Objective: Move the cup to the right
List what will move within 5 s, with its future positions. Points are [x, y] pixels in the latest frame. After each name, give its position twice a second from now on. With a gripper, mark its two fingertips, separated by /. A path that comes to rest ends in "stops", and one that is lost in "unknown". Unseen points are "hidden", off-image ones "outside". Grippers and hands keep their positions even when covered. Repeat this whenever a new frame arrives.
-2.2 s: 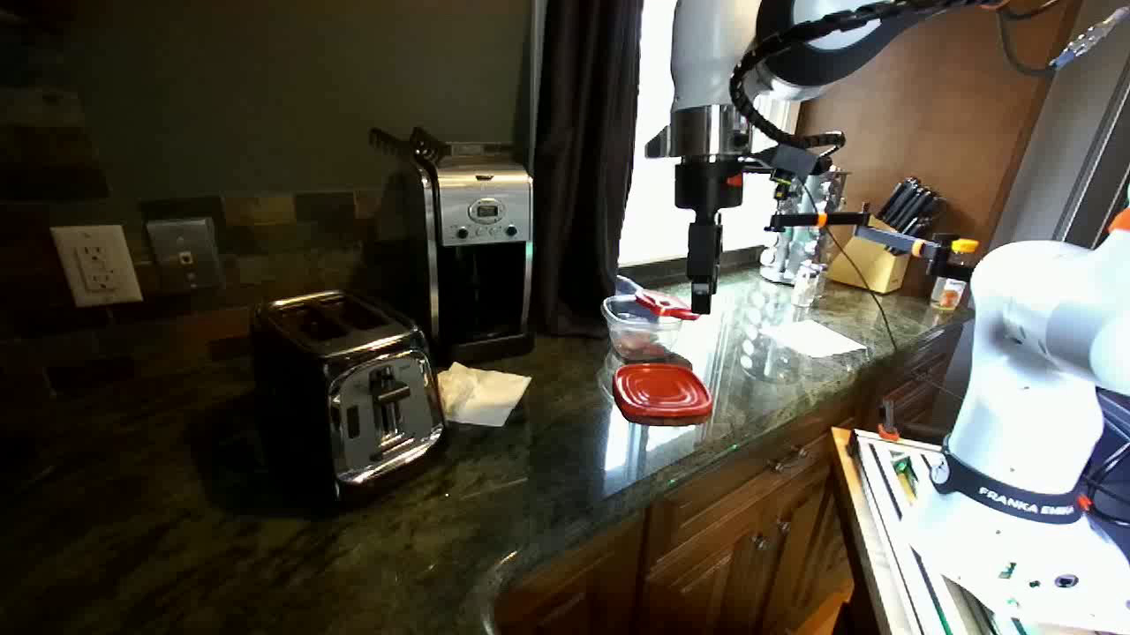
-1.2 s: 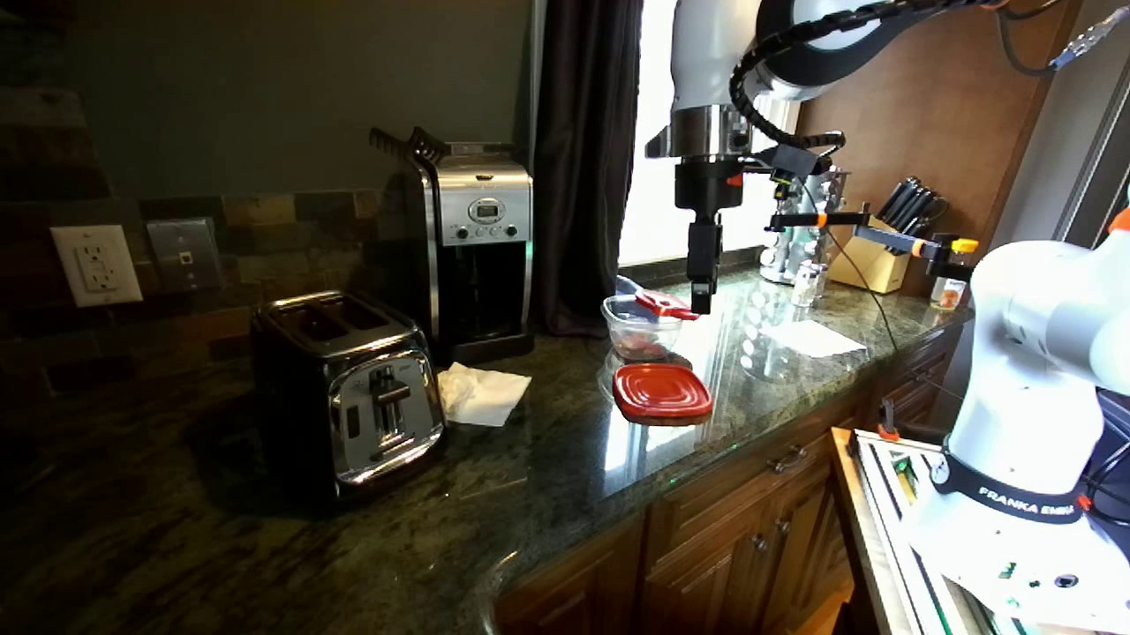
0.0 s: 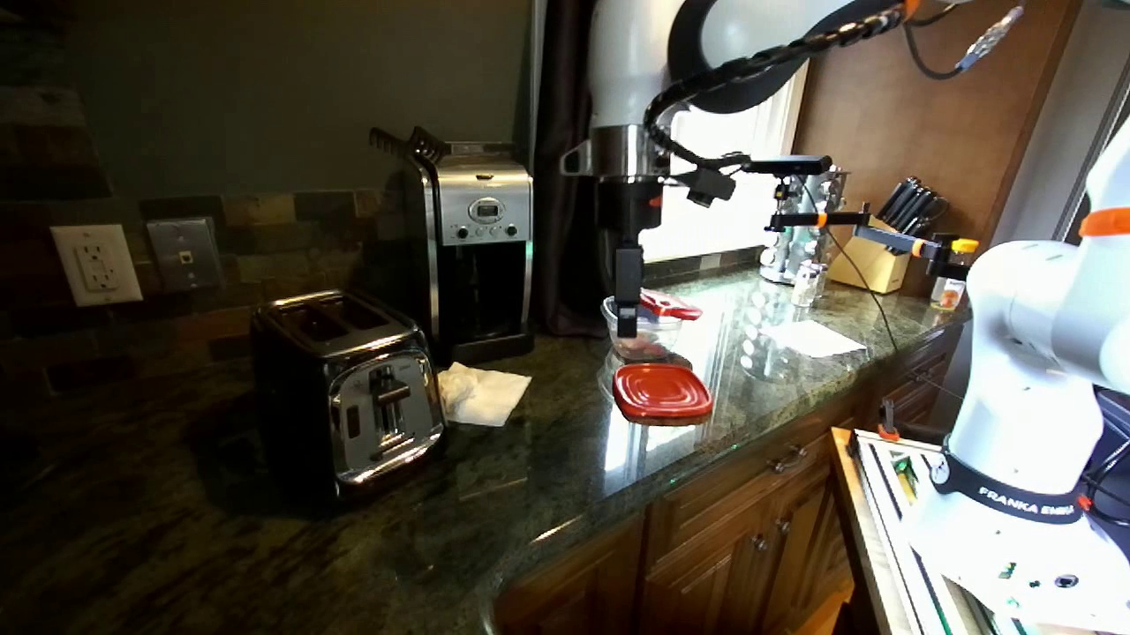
gripper: [626, 313]/[627, 337] [568, 362]/[576, 394] [474, 436]/[475, 483] [439, 526]/[462, 603] [336, 513]/[299, 602] [301, 593]/outside [321, 592]/outside outside outside outside outside

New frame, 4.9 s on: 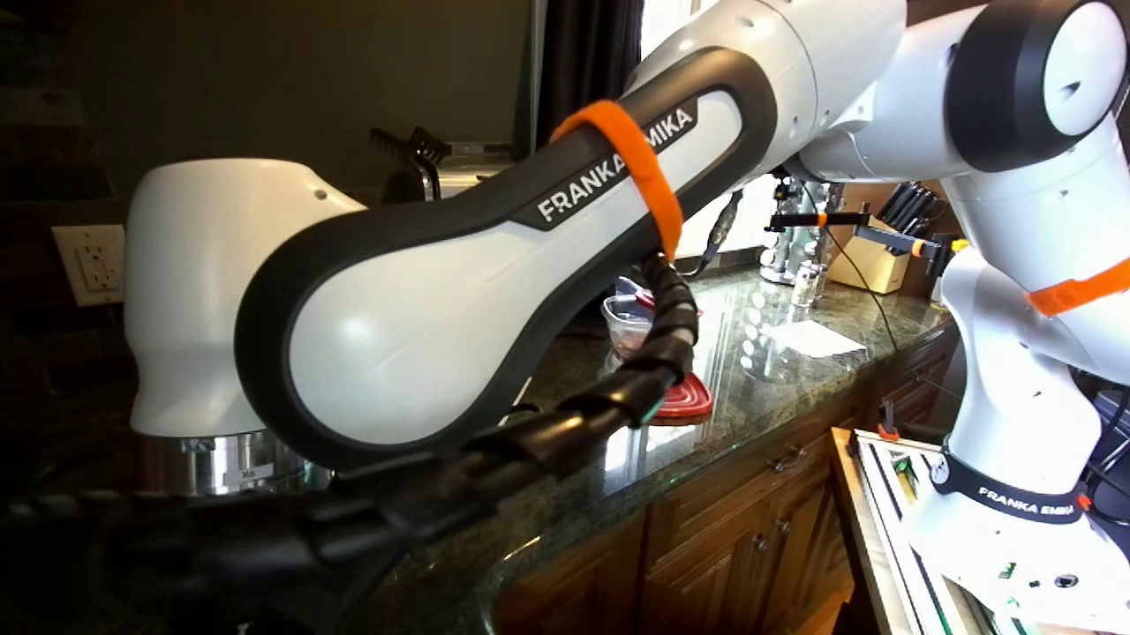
purple plastic cup: hidden hidden hidden hidden [305, 495] [368, 447] [431, 399] [512, 344] [626, 276] [653, 247] [633, 259]
gripper: outside outside outside [216, 532]/[207, 536] [368, 485]/[361, 487] [384, 397]/[377, 396] [515, 392]/[509, 390] [552, 368]/[546, 366] [691, 281]/[686, 280] [683, 245]/[679, 244] [673, 253]/[670, 252]

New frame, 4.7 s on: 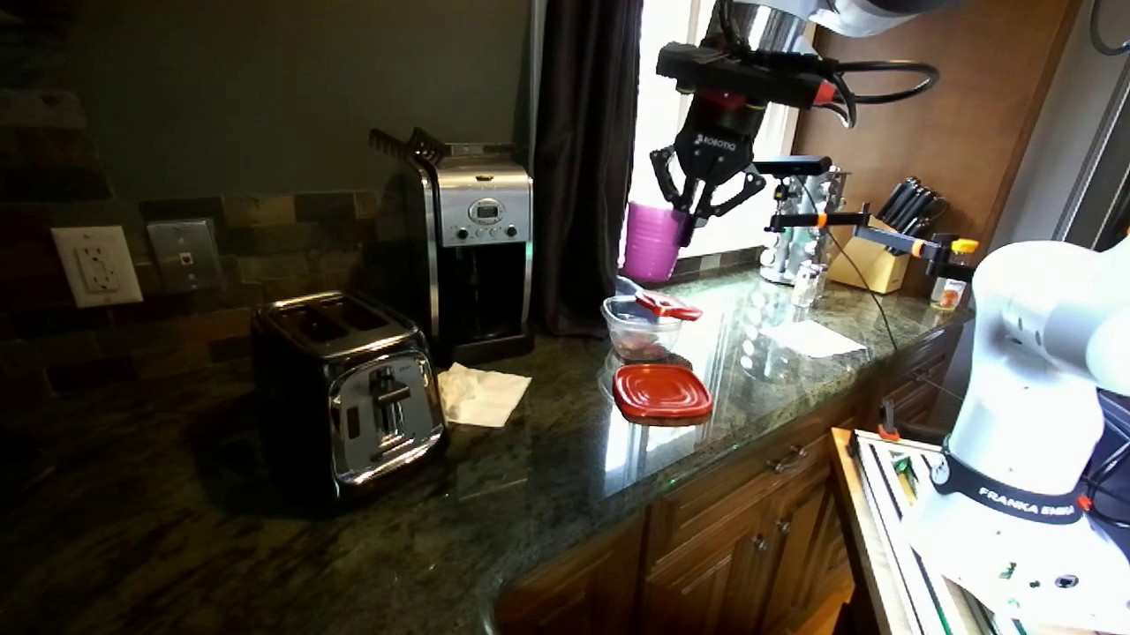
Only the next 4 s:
purple plastic cup: [652, 242] [624, 267] [597, 293] [578, 309] [559, 324] [553, 339] stops
gripper: [683, 245]/[679, 244] [659, 251]/[656, 250] [619, 292]/[617, 291] [594, 316]/[592, 316] [576, 324]/[574, 324] [572, 346]/[570, 345] [581, 355]/[563, 349] [596, 340]/[556, 322] [599, 353]/[547, 337]

